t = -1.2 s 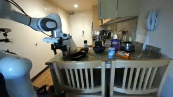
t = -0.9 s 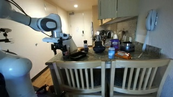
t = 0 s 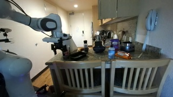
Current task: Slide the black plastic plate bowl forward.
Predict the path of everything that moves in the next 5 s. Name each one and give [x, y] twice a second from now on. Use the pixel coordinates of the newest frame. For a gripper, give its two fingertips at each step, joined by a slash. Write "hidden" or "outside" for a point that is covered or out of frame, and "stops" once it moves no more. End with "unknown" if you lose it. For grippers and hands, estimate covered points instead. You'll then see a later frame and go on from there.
gripper: [64, 55]/[56, 54] [73, 56]/[67, 53] [77, 56]/[70, 52] [74, 46]/[69, 42] [76, 44]/[71, 40] [80, 48]/[76, 44] [79, 51]/[75, 47] [79, 53]/[75, 49] [78, 58]/[76, 55] [79, 58]/[76, 55] [78, 58]/[76, 56]

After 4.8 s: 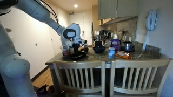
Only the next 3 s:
black rectangular plastic tray: [78, 56] [79, 55] [81, 54] [86, 51] [85, 53] stops
gripper: [78, 58]/[76, 55] [77, 58]/[76, 57] [79, 56]/[78, 56] [84, 51]/[84, 50] [84, 46]/[84, 46] [82, 46]/[82, 44] [82, 46]/[82, 44]

